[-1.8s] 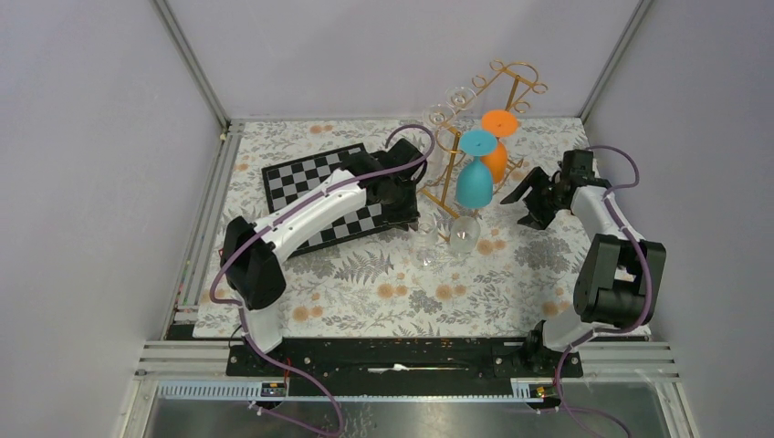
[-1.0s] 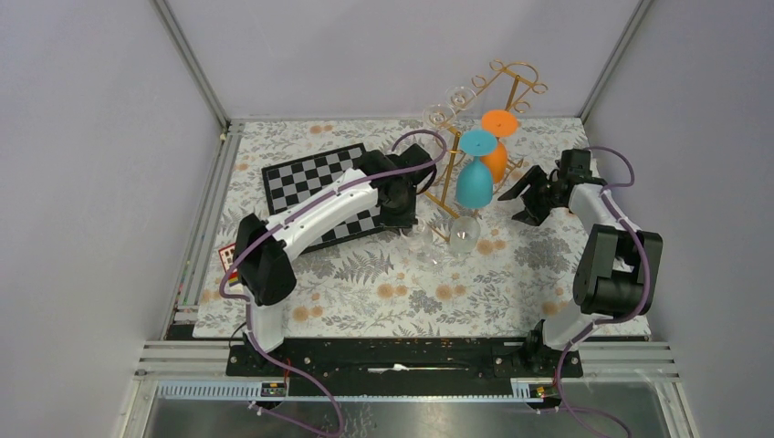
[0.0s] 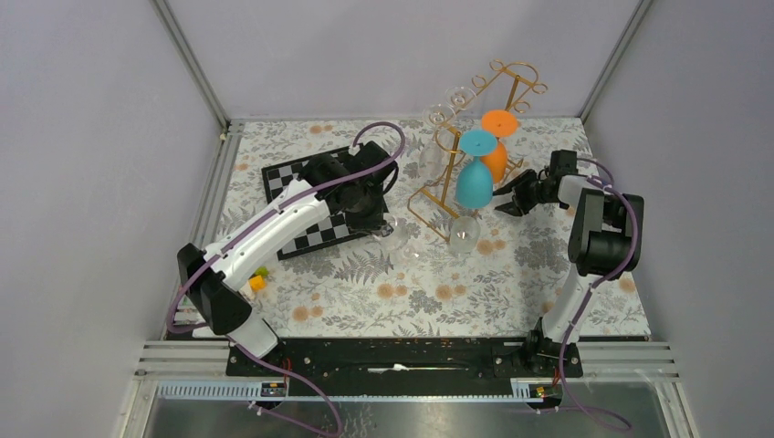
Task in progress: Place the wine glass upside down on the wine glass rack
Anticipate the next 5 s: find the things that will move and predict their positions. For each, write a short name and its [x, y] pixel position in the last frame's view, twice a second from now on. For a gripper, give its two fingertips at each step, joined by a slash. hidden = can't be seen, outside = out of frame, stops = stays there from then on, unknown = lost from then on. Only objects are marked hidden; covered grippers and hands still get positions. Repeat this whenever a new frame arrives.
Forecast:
smooth clear wine glass: [397, 241] [392, 240] [390, 240] [386, 238] [379, 239] [372, 246] [389, 259] [421, 272] [441, 279] [446, 278] [451, 244]
textured clear goblet: [463, 236] [463, 236] [464, 237] [467, 241] [476, 252] stops
gold wire glass rack: [474, 151] [474, 151] [475, 153] [474, 160] [474, 173] stops
teal wine glass: [475, 172] [475, 172] [476, 174] [474, 184] [475, 203] stops
orange wine glass: [495, 148] [495, 148] [495, 150] [495, 160] [496, 177] stops
tall clear stemmed glass: [443, 140] [443, 140] [443, 142] [442, 150] [440, 168] stops
robot's left gripper: [375, 232]/[378, 232] [368, 235]/[371, 235] [368, 234]/[371, 234] [364, 235]/[367, 234] [361, 235]/[364, 234] [350, 245]/[353, 245] [360, 261]/[362, 260] [393, 273]/[395, 273] [414, 277]/[416, 277] [411, 276]/[425, 271] [362, 272]/[392, 265]
robot's right gripper: [491, 195]/[496, 207] [484, 187]/[489, 197] [486, 195]/[488, 198] [486, 207]/[487, 209] [487, 217]/[491, 222] [513, 202]/[525, 213] [498, 253]/[516, 265] [478, 286]/[491, 297] [480, 291]/[485, 295] [482, 297]/[482, 297] [496, 254]/[496, 254]

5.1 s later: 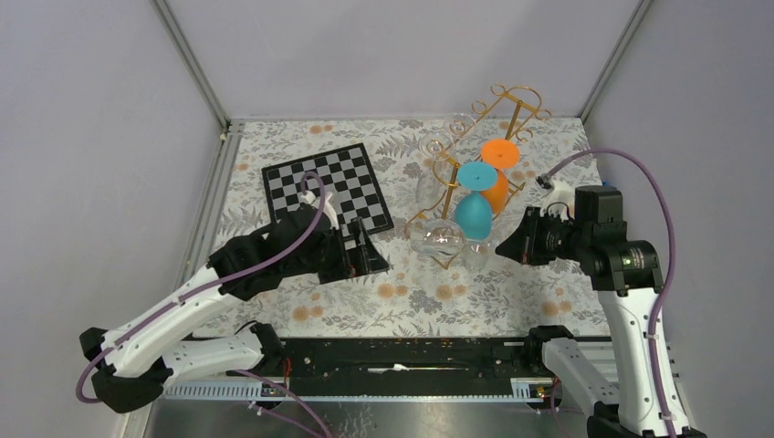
smooth clear wine glass: [451, 240] [443, 229] [443, 269] [413, 249] [409, 254] [405, 250] [403, 246] stops
robot's left gripper: [356, 273]/[387, 266] [335, 270]/[366, 262] [323, 245]/[353, 235] [327, 230]/[351, 218] [364, 227]/[374, 212] [398, 228]/[405, 219] [398, 231]/[407, 223] [409, 226]/[413, 222] [407, 223]/[410, 220] [407, 224]/[411, 219] [404, 222]/[404, 222]
robot's right gripper: [498, 250]/[498, 250] [488, 210]/[488, 210] [463, 212]/[463, 212] [435, 191]/[435, 191] [426, 214]/[426, 214] [416, 221]/[416, 221] stops

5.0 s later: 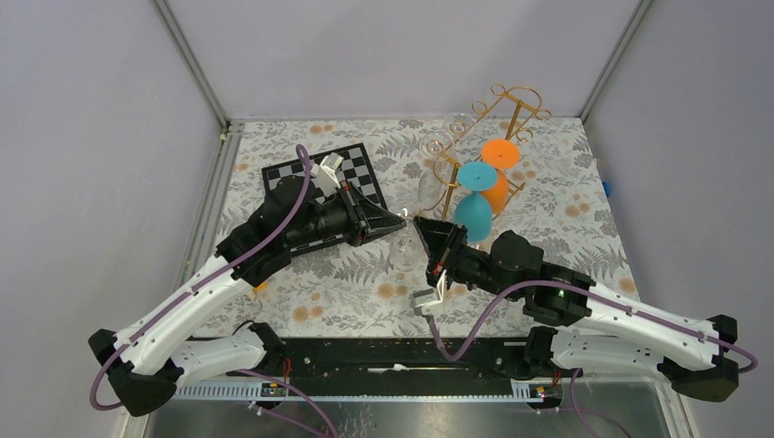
smooth clear wine glass: [405, 243] [403, 240] [370, 222] [375, 234] [404, 254] [404, 257] [404, 256] [405, 257] [409, 264] [418, 276] [439, 278]
robot's left gripper: [404, 222]/[404, 221] [403, 221]/[403, 220] [367, 214]/[367, 214] [371, 230]/[371, 230] [406, 250]/[406, 250] [407, 254]/[407, 254] [403, 251]/[403, 251] [406, 252]/[407, 252] [410, 251]/[411, 251] [388, 248]/[412, 242] [356, 244]/[386, 238]
robot's right gripper: [413, 220]/[413, 220] [411, 229]/[411, 207] [405, 244]/[428, 196] [421, 256]/[432, 252] [416, 253]/[423, 264] [420, 249]/[422, 256] [423, 252]/[430, 260] [414, 252]/[419, 257] [417, 251]/[417, 251] [418, 263]/[418, 263] [440, 273]/[440, 273]

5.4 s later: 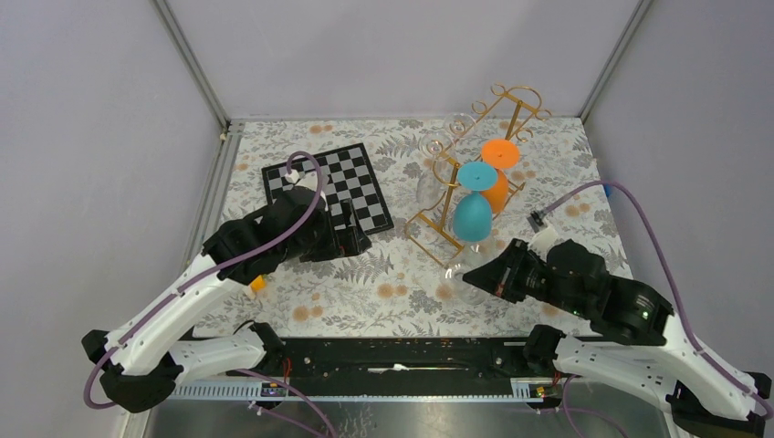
smooth clear wine glass: [462, 271] [490, 269] [488, 254] [504, 241] [523, 207] [535, 176] [532, 150] [525, 145] [524, 150] [523, 155] [523, 157]
robot's left gripper: [333, 249]/[369, 243] [326, 251]/[363, 246] [325, 255]/[362, 251] stops
robot's right gripper: [464, 275]/[464, 275] [498, 265]/[498, 265] [485, 245]/[485, 245] [502, 225]/[502, 225] [523, 192]/[523, 192] [539, 158]/[539, 158] [537, 131]/[537, 131] [534, 125]/[534, 125] [531, 127]/[531, 127] [529, 130]/[530, 135] [530, 130]/[532, 137]

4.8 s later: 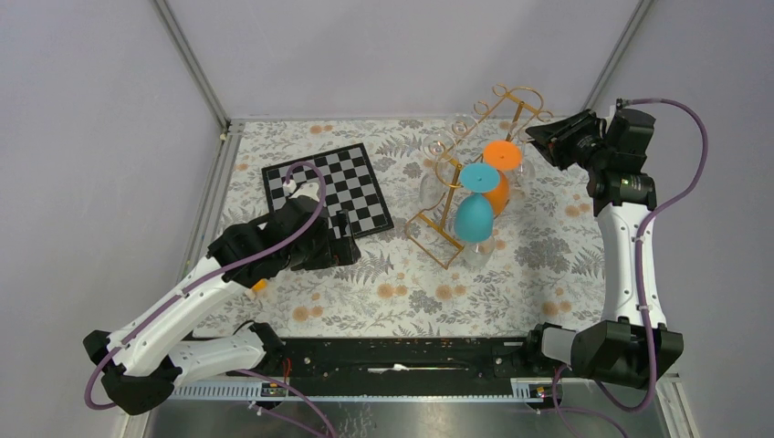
robot's right gripper: [529, 129]/[531, 136] [529, 131]/[533, 141] [527, 135]/[532, 146] [527, 148]/[534, 160] [513, 219]/[522, 229] [501, 246]/[511, 256] [494, 242]/[503, 252] [490, 245]/[498, 254] [495, 251]/[499, 254] [497, 256]/[498, 257] [504, 262]/[506, 263]

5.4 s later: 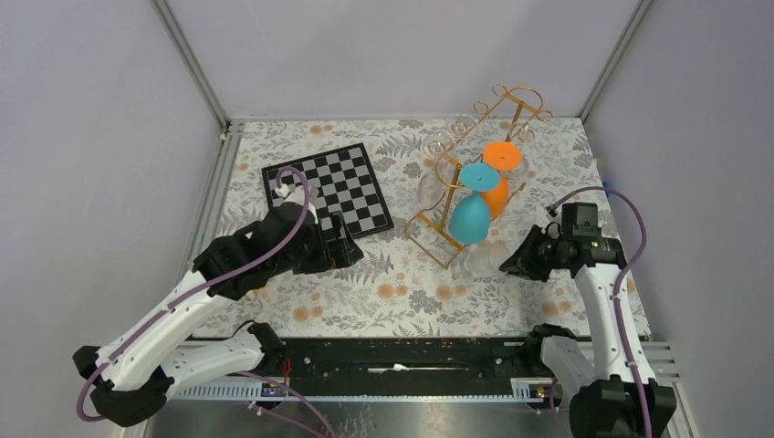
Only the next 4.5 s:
textured clear goblet: [484, 260] [470, 280] [462, 278] [458, 273] [453, 268] [453, 267] [447, 263] [426, 251] [404, 255] [399, 268]
robot's left gripper: [326, 260]/[361, 254] [336, 262]/[369, 256] [349, 268]/[379, 263] [393, 270]/[414, 270] [420, 273]/[432, 274] [430, 273]/[431, 273] [427, 271]/[427, 271] [397, 258]/[398, 258] [375, 248]/[376, 249] [378, 241]/[378, 242]
robot's right gripper: [501, 268]/[502, 269] [488, 288]/[489, 289] [484, 277]/[485, 278] [476, 274]/[477, 275] [473, 272]/[474, 272] [475, 270]/[476, 271] [464, 262]/[487, 275] [467, 267]/[482, 272] [465, 253]/[470, 260] [512, 244]/[536, 241]

